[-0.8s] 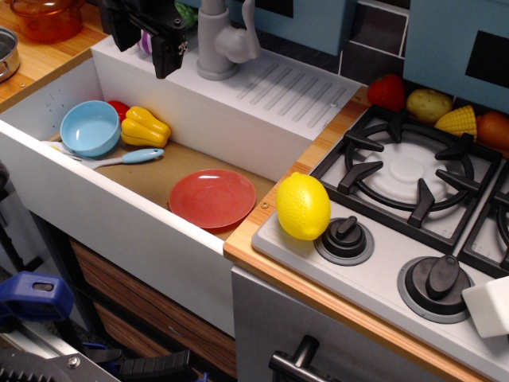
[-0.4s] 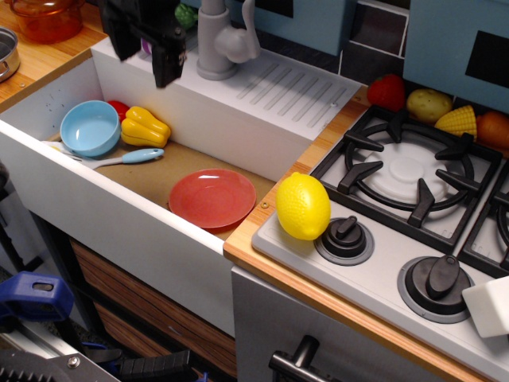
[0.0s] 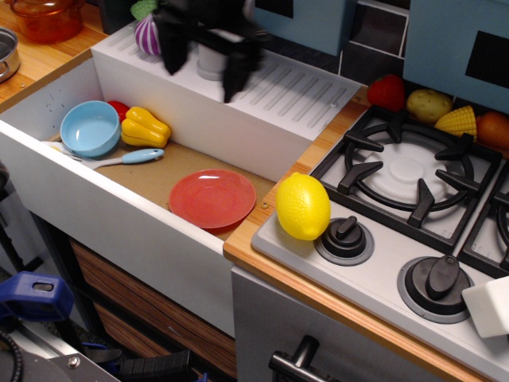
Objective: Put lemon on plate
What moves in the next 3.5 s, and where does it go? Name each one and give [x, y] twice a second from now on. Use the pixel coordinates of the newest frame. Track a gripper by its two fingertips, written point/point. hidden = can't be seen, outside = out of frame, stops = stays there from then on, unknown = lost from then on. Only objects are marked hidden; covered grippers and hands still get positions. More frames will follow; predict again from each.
yellow lemon: [303, 206] [303, 206] [303, 206] [303, 206] [285, 194] [262, 179] [241, 165] [221, 154]
black robot gripper: [172, 73]/[228, 101] [214, 141]/[286, 151] [244, 170]/[319, 172] [266, 190]/[340, 189] [251, 188]/[322, 192] [228, 181]/[295, 191] [210, 171]/[269, 185] [199, 159]/[246, 173]

